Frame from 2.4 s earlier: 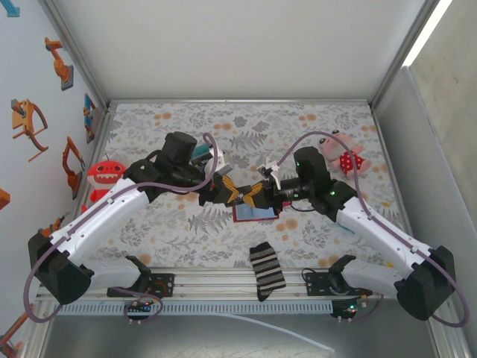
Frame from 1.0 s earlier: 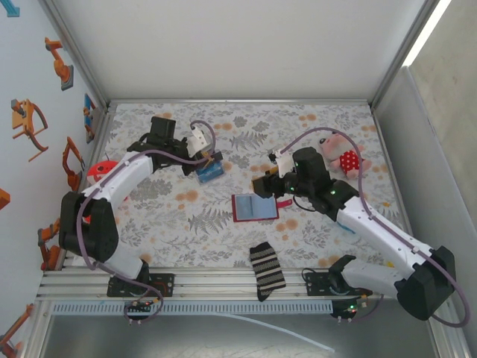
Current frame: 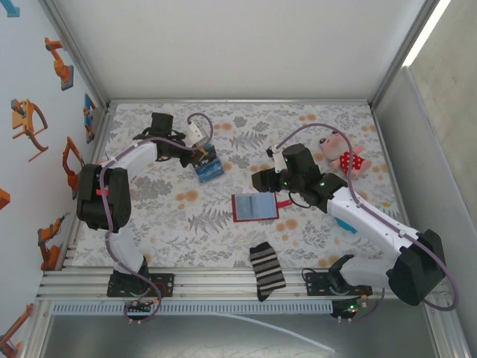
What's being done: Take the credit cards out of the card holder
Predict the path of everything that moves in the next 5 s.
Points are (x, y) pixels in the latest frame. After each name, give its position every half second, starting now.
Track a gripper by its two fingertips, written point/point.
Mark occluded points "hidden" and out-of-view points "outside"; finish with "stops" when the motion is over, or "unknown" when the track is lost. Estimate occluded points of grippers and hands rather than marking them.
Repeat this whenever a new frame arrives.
robot's left gripper: (205, 154)/(205, 154) (204, 154)/(204, 154) (203, 154)/(204, 156) (200, 146)/(203, 151) (173, 147)/(195, 163) (130, 166)/(159, 163) (128, 172)/(155, 165) (129, 174)/(156, 167) (132, 172)/(159, 165) (140, 167)/(167, 164) (147, 165)/(175, 163)
robot's right gripper: (254, 177)/(268, 173) (254, 177)/(269, 173) (254, 177)/(269, 173) (253, 180)/(268, 175) (246, 194)/(260, 189) (237, 210)/(251, 204) (235, 212)/(250, 206) (236, 214)/(250, 208) (236, 214)/(248, 209) (239, 212)/(246, 210) (242, 209)/(251, 206)

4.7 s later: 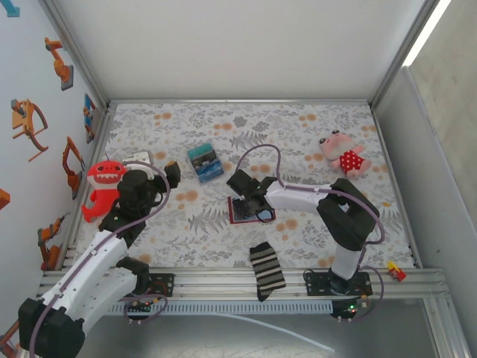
robot's left gripper: (144, 166)/(171, 163) (148, 164)/(176, 163) (161, 165)/(189, 169) (188, 177)/(213, 187) (198, 185)/(222, 196) (204, 194)/(227, 205) stops
robot's right gripper: (240, 212)/(247, 209) (245, 209)/(253, 205) (253, 207)/(262, 204) (267, 211)/(275, 210) (277, 202)/(283, 202) (264, 203)/(268, 203) (256, 205)/(259, 205) (253, 207)/(255, 207) (249, 207)/(252, 208) (247, 210)/(251, 211) (246, 210)/(249, 211)

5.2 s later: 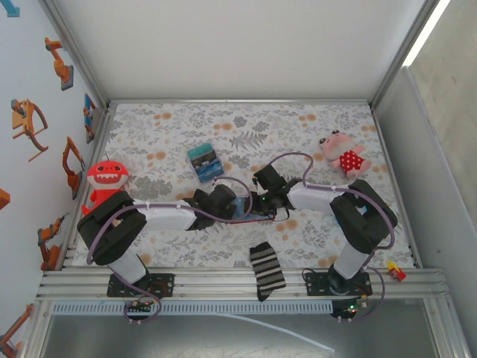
robot's left gripper: (206, 195)/(228, 207) (205, 195)/(227, 207) (205, 195)/(227, 207) (205, 195)/(227, 207) (204, 195)/(226, 206) (204, 194)/(226, 206) (204, 192)/(227, 205) (215, 191)/(236, 206) stops

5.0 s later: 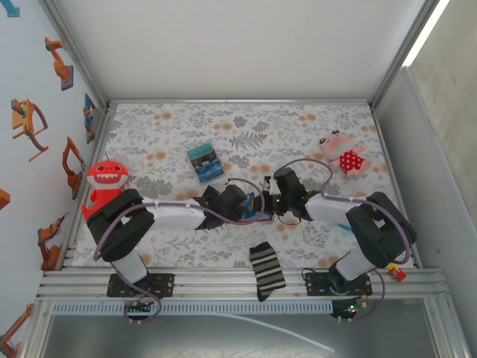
blue credit card: (248, 205) (254, 201) (255, 199) (250, 202) (245, 205) (241, 207) (235, 201) (227, 186) (224, 175) (226, 172) (227, 178)
robot's left gripper: (216, 192)/(237, 206) (213, 185)/(236, 199) (203, 170)/(228, 181) (217, 175)/(233, 193) (230, 190)/(235, 204) (235, 205)/(236, 206) (232, 201)/(232, 201) (217, 186)/(217, 187) (217, 177)/(218, 178) (217, 174)/(217, 174) (211, 170)/(220, 182)
robot's right gripper: (252, 206)/(252, 206) (258, 202)/(258, 202) (254, 199)/(254, 199) (246, 202)/(246, 202) (246, 208)/(246, 208) (245, 208)/(245, 208) (243, 206)/(247, 197) (242, 186)/(248, 179) (236, 174)/(240, 167) (233, 173)/(233, 173) (237, 178)/(237, 178)

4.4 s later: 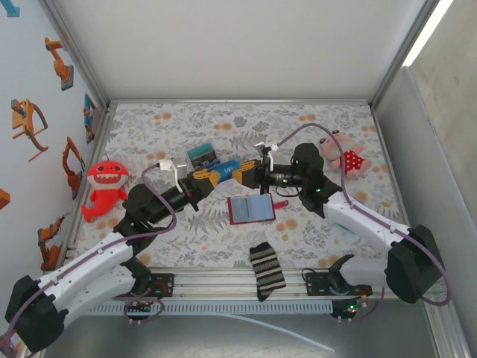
blue credit card: (226, 171) (226, 177) (227, 183) (227, 186) (225, 185) (224, 183) (218, 175) (212, 166) (208, 160) (209, 165) (209, 167)
robot's left gripper: (218, 175)/(218, 175) (213, 172)/(221, 182) (211, 163)/(222, 181) (225, 180)/(227, 185) (228, 189)/(229, 190) (223, 181)/(223, 181) (208, 163)/(208, 163) (206, 159)/(206, 159) (209, 160)/(209, 160) (210, 162)/(210, 163) (210, 163)/(211, 165)
robot's right gripper: (233, 173)/(233, 172) (236, 176)/(236, 176) (237, 187)/(237, 187) (236, 192)/(236, 192) (237, 193)/(237, 193) (238, 193)/(241, 185) (243, 192)/(255, 175) (243, 182)/(262, 168) (249, 173)/(272, 163) stops

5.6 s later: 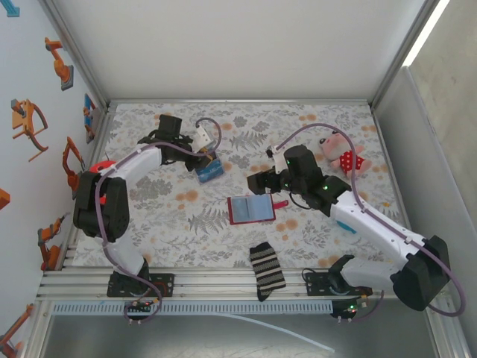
robot's left gripper: (208, 155)/(211, 161) (196, 148)/(210, 168) (174, 160)/(197, 171) (151, 172)/(176, 169) (150, 174)/(175, 169) (152, 175)/(177, 171) (154, 174)/(179, 170) (156, 170)/(181, 167) (157, 168)/(182, 166) stops
robot's right gripper: (250, 178)/(272, 169) (252, 181)/(274, 175) (247, 198)/(263, 193) (234, 211)/(247, 205) (231, 216)/(245, 209) (232, 217)/(244, 211) (233, 216)/(243, 211) (234, 214)/(242, 211) (239, 212)/(248, 209) (246, 210)/(252, 208) (245, 212)/(247, 211)

